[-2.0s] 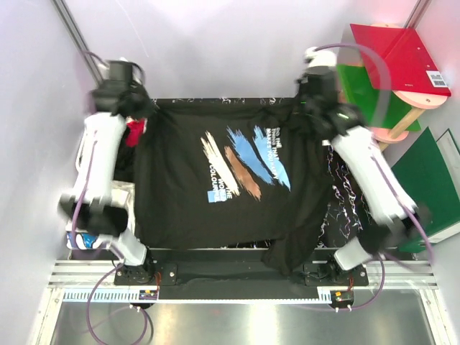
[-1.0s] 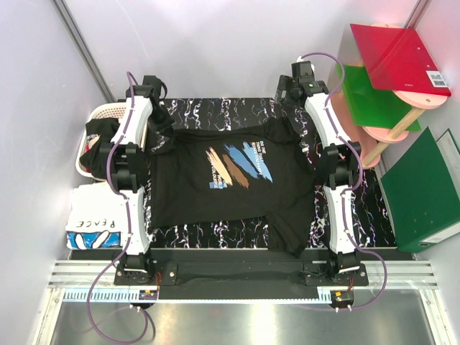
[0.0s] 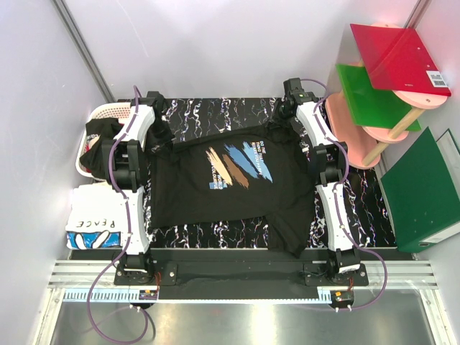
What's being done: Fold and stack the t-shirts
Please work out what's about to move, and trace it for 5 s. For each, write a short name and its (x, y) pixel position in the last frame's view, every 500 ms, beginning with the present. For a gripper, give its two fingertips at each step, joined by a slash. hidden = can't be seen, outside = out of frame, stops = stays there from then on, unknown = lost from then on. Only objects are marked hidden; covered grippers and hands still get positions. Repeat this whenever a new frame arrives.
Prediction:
robot's left gripper: (172, 154)/(172, 154) (171, 155)/(171, 155) (170, 156)/(170, 156) (167, 157)/(167, 157) (163, 152)/(163, 152) (156, 158)/(156, 158) stops
robot's right gripper: (266, 125)/(270, 127) (266, 127)/(269, 129) (262, 125)/(270, 129) (263, 131)/(263, 131) (269, 109)/(269, 109) (273, 146)/(278, 148) (272, 139)/(289, 145) (270, 144)/(283, 149) (274, 145)/(274, 145) (279, 129)/(279, 129) (290, 147)/(290, 147)

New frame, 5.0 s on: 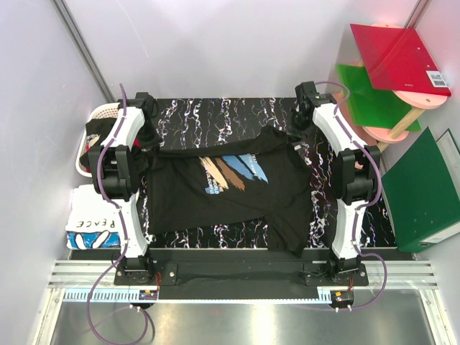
black t-shirt with brushstroke print: (236, 188) (236, 189) (236, 190) (236, 191) (236, 192) (236, 190) (239, 186) (247, 182) stops
robot's left gripper: (155, 158)/(155, 158) (154, 163)/(154, 163) (153, 164)/(153, 164) (153, 166)/(153, 166) (153, 177)/(153, 177) (157, 170)/(157, 170) (158, 163)/(158, 163) (165, 165)/(169, 164) (160, 167)/(182, 162) (161, 162)/(181, 158) (166, 167)/(177, 165)
robot's right gripper: (289, 142)/(289, 142) (294, 172)/(296, 172) (279, 154)/(299, 161) (269, 151)/(287, 158) (268, 138)/(285, 146) (279, 141)/(279, 141) (287, 134)/(287, 134) (301, 132)/(304, 133) (290, 121)/(309, 130) (280, 122)/(296, 133) (275, 139)/(282, 143)

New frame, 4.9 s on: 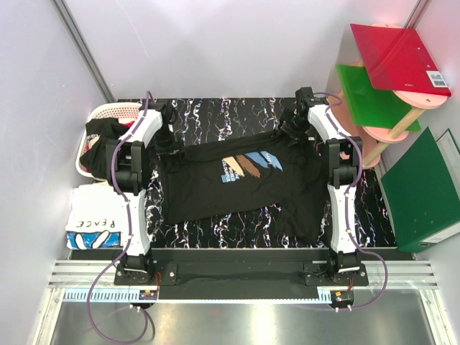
black t-shirt with brushstroke print: (247, 180) (247, 181) (248, 183) (248, 185) (247, 188) (247, 188) (247, 185) (251, 169) (254, 165) stops
robot's left gripper: (161, 168)/(181, 164) (171, 168)/(171, 168) (172, 170)/(172, 170) (170, 172)/(170, 172) (167, 179)/(168, 179) (152, 175)/(175, 173) (174, 164)/(174, 164) (178, 170)/(178, 170) (178, 158)/(178, 158) (170, 144)/(172, 143) (163, 190)/(186, 181)
robot's right gripper: (272, 136)/(287, 146) (278, 142)/(278, 142) (286, 151)/(286, 151) (287, 185)/(288, 185) (280, 169)/(301, 178) (285, 154)/(285, 154) (285, 155)/(285, 155) (288, 136)/(288, 136) (287, 121)/(307, 127) (301, 141)/(322, 151) (312, 175)/(331, 191)

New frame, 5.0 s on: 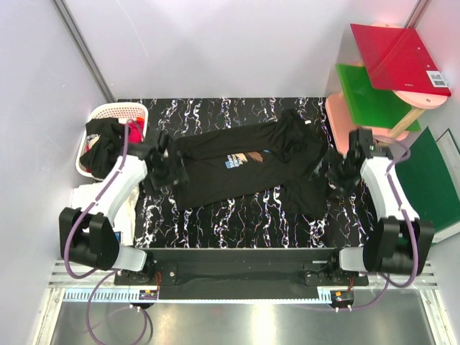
black t-shirt with brushstroke print: (251, 163) (251, 163) (251, 163) (251, 163) (251, 161) (248, 155) (243, 149) stops
robot's left gripper: (163, 196)/(187, 187) (169, 218)/(192, 210) (174, 220)/(196, 213) (179, 209)/(201, 200) (188, 204)/(188, 204) (183, 181)/(183, 181) (179, 168)/(179, 168) (164, 176)/(184, 166) (162, 172)/(182, 162) (157, 163)/(179, 154) (180, 161)/(180, 161)
robot's right gripper: (311, 179)/(330, 195) (303, 209)/(319, 226) (304, 208)/(313, 219) (308, 204)/(308, 204) (307, 189)/(307, 189) (309, 163)/(309, 163) (301, 138)/(301, 138) (289, 127)/(289, 127) (281, 108)/(296, 116) (286, 138)/(300, 146) (287, 137)/(300, 146)

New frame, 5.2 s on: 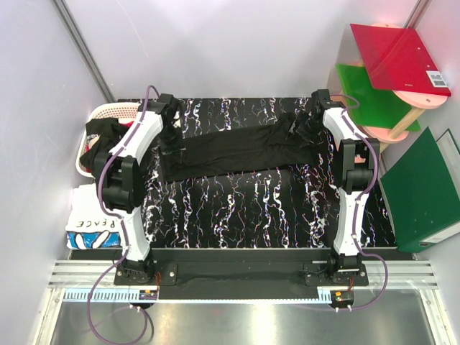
robot's left gripper: (180, 163)/(180, 163) (185, 180)/(185, 180) (172, 167)/(172, 167) (167, 167)/(167, 167) (165, 156)/(165, 156) (164, 157)/(164, 157) (165, 158)/(165, 158) (157, 159)/(176, 151) (177, 141)/(177, 141) (186, 156)/(186, 156) (172, 158)/(172, 158)
robot's right gripper: (287, 138)/(300, 147) (290, 136)/(302, 145) (291, 135)/(303, 143) (291, 135)/(304, 144) (287, 135)/(298, 144) (285, 139)/(285, 139) (275, 112)/(276, 112) (261, 117)/(271, 130) (271, 110)/(277, 116) (276, 124)/(276, 124) (275, 128)/(275, 128)

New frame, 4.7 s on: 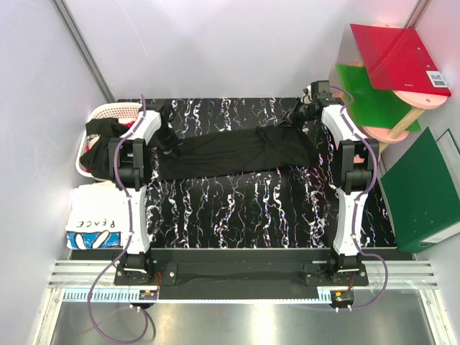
black t-shirt with brushstroke print: (239, 151) (232, 150) (229, 149) (229, 150) (227, 153) (221, 157) (222, 159) stops
robot's left gripper: (180, 160)/(180, 160) (173, 150)/(173, 150) (181, 120)/(183, 119) (178, 150)/(178, 150) (174, 160)/(174, 160) (182, 182)/(182, 182) (212, 205)/(212, 205) (201, 167)/(209, 166) (171, 195)/(193, 188) (174, 220)/(195, 210) (189, 214)/(189, 214)
robot's right gripper: (275, 125)/(275, 125) (276, 131)/(276, 131) (273, 139)/(287, 151) (248, 158)/(248, 158) (270, 169)/(270, 169) (272, 152)/(272, 152) (253, 131)/(253, 131) (260, 123)/(264, 124) (252, 192)/(265, 204) (228, 201)/(237, 212) (226, 206)/(234, 215)

